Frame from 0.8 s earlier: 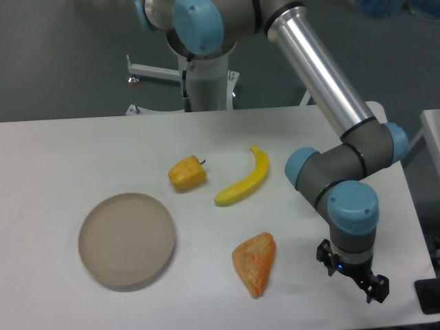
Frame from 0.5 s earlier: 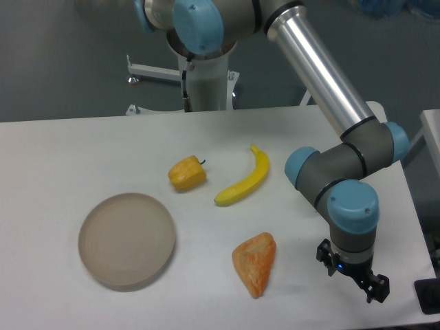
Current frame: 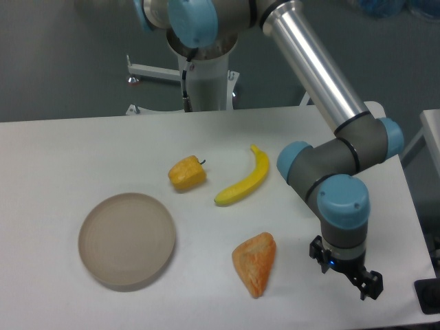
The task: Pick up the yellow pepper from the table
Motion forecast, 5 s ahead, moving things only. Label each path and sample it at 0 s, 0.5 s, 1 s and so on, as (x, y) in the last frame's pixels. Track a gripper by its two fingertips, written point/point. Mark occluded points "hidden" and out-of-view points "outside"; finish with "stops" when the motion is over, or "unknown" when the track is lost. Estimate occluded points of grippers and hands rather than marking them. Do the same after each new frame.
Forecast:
yellow bell pepper: (187, 173) (187, 173) (187, 173) (187, 173) (187, 173) (187, 173) (186, 173) (193, 174) (216, 180) (239, 187) (272, 197)
gripper: (368, 297)/(332, 272) (334, 240)/(299, 216) (262, 192)/(235, 166) (215, 175)/(191, 151) (201, 178)/(179, 155) (197, 177)/(176, 154) (196, 179)/(175, 155) (193, 176)/(179, 159) (194, 177)/(182, 163) (245, 188)/(230, 173) (292, 200)/(274, 186)

